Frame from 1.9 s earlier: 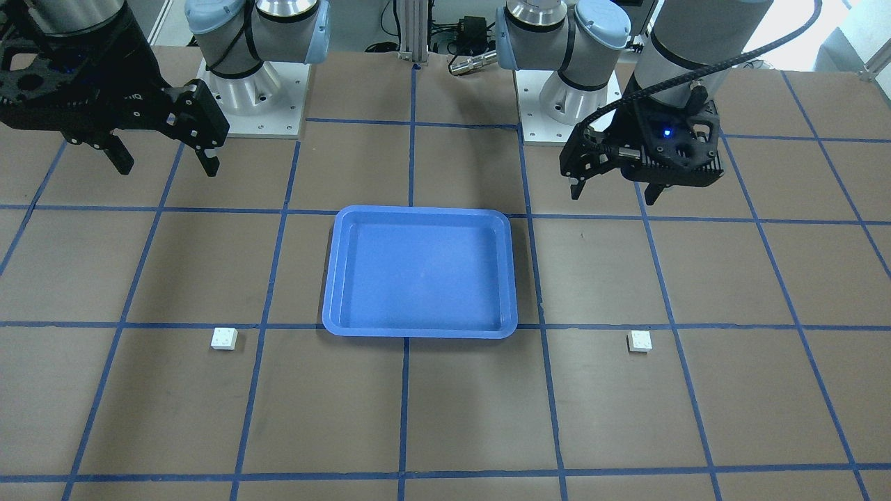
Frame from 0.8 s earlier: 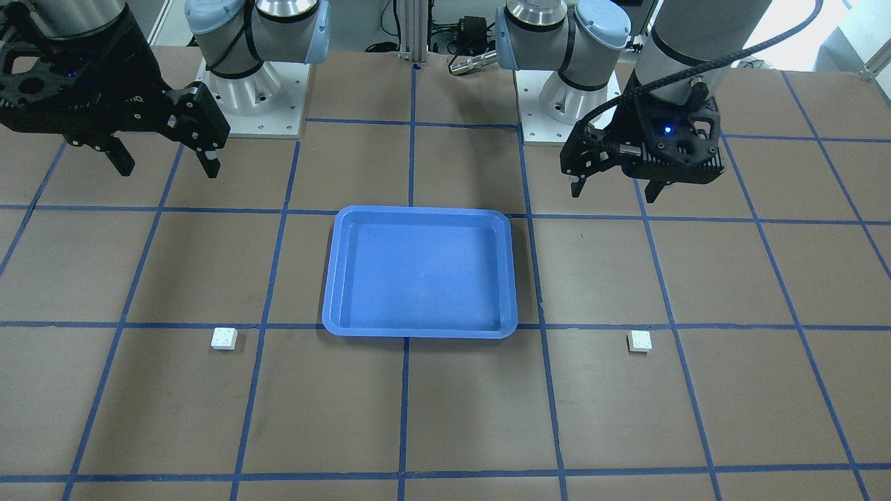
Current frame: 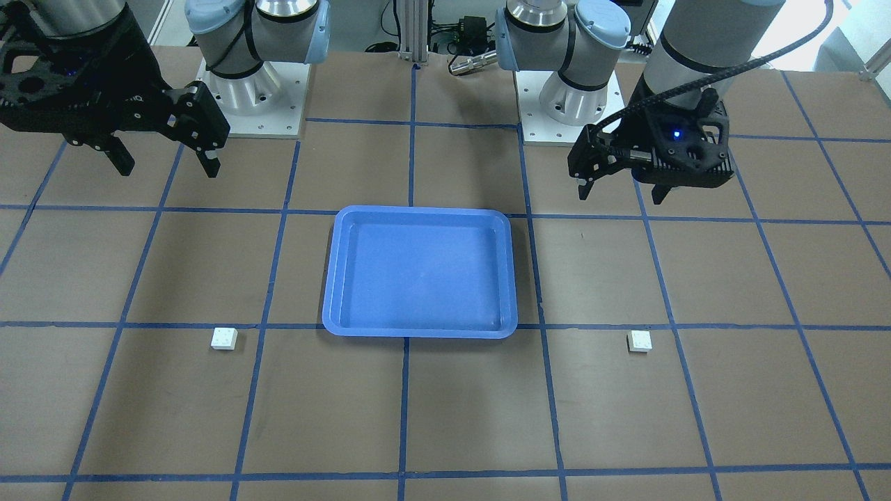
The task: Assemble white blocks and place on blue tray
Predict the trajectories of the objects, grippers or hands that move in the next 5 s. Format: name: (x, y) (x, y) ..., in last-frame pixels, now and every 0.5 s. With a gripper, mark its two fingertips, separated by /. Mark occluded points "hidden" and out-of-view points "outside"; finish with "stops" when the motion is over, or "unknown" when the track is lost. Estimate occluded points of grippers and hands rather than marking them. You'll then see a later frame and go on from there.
small white block: (639, 341) (639, 341) (639, 341) (639, 341) (639, 341) (639, 341) (641, 342) (644, 343) (620, 340) (577, 334) (550, 330)
robot's left gripper: (656, 209)/(590, 206) (671, 251)/(608, 249) (696, 310)/(639, 307) (683, 336)/(630, 331) (666, 340)/(617, 334) (654, 342)/(612, 337) (659, 346)/(622, 343) (651, 345)/(627, 343) (647, 346)/(628, 344) (594, 340)/(574, 339) (498, 310)/(478, 309)
robot's right gripper: (212, 173)/(133, 171) (212, 173)/(133, 171) (212, 171)/(131, 178) (203, 172)/(128, 205) (219, 200)/(171, 246) (221, 249)/(191, 298) (214, 298)/(191, 347) (223, 313)/(207, 361) (228, 312)/(214, 359) (230, 320)/(221, 351) (226, 323)/(220, 342)

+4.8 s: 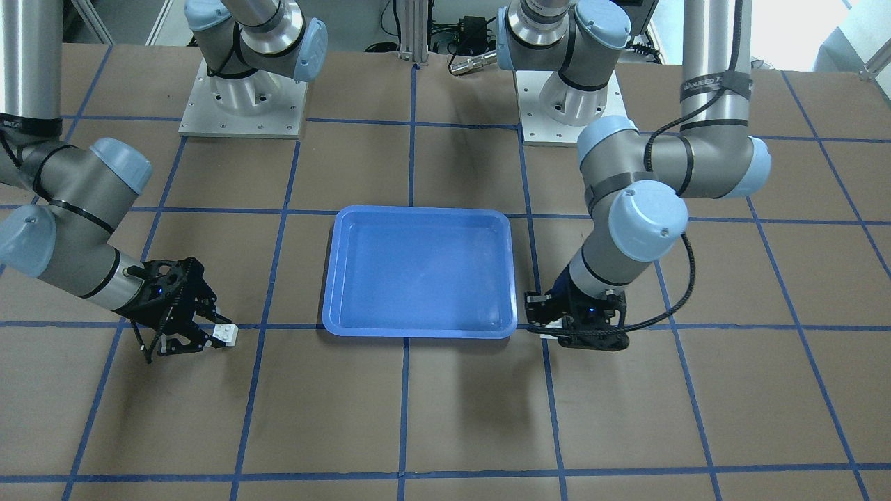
small white block: (226, 334) (223, 326) (250, 280) (286, 270) (323, 269) (357, 273) (387, 289) (393, 288) (400, 288) (406, 289) (408, 288)
small white block: (550, 330) hidden hidden hidden hidden (427, 287) stops
robot's left gripper: (531, 323)/(511, 322) (460, 290)/(441, 289) (439, 286)/(420, 286) (439, 288)/(412, 288) (463, 295)/(414, 293) (484, 307)/(444, 305) (464, 306)/(463, 305) (462, 303)/(462, 303) (456, 297)/(455, 297) stops
robot's right gripper: (227, 326)/(222, 345) (230, 303)/(224, 322) (254, 269)/(248, 289) (290, 240)/(285, 259) (329, 245)/(325, 264) (364, 270)/(360, 288) (390, 282)/(387, 300) (394, 279)/(391, 296) (406, 280)/(403, 297) stops

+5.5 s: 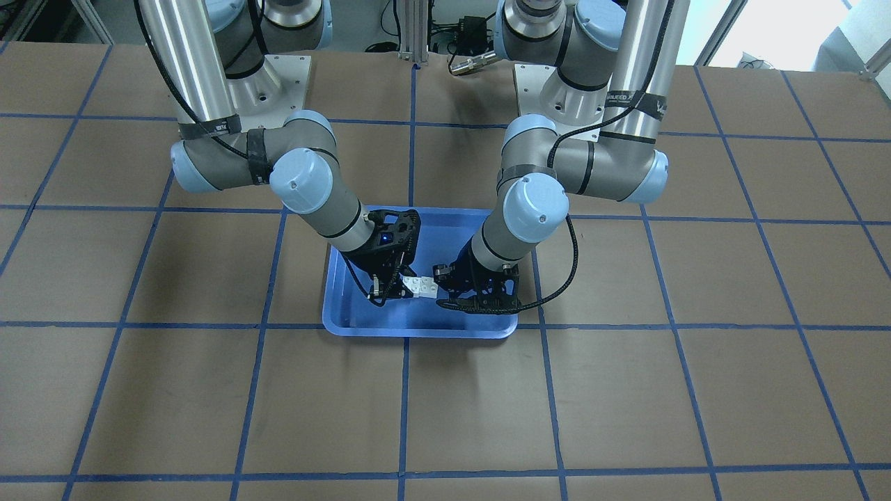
robot's left gripper: (451, 295)/(451, 295) (451, 295)/(451, 295) (451, 295)/(451, 295) (451, 295)/(451, 295) (450, 295)/(450, 295) (449, 295)/(449, 295) (447, 293)/(446, 293) (445, 293)/(445, 293) (458, 300)/(457, 300) (528, 306)/(524, 305) (629, 257)/(596, 255)
robot's right gripper: (413, 279)/(410, 296) (413, 279)/(411, 295) (416, 279)/(413, 295) (418, 278)/(415, 295) (421, 261)/(413, 301) (416, 256)/(407, 298) (401, 245)/(388, 289) (375, 230)/(354, 283) (317, 179)/(281, 238) (265, 147)/(200, 189) (255, 164)/(175, 179)

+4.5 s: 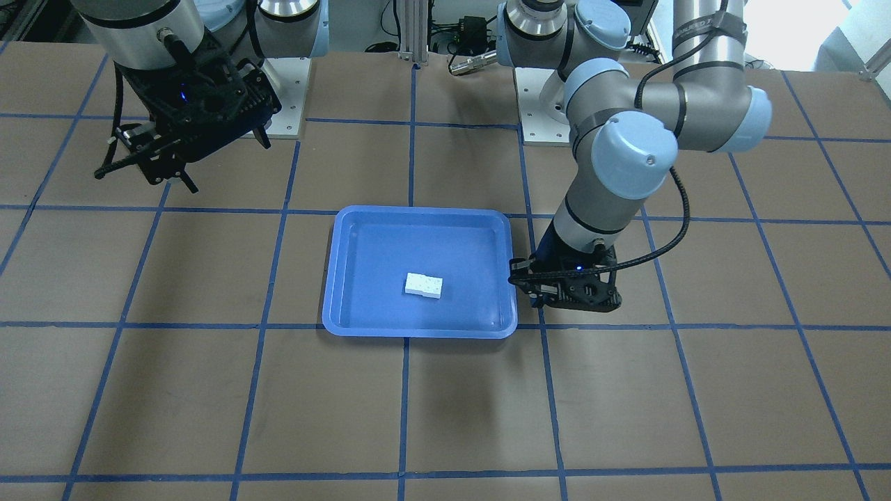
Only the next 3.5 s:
robot's left gripper: (537, 304)/(532, 304) (637, 251)/(600, 249) (660, 215)/(593, 210) (654, 210)/(586, 203) stops
robot's right gripper: (263, 146)/(196, 185) (255, 169)/(173, 183) (253, 194)/(169, 205) stops

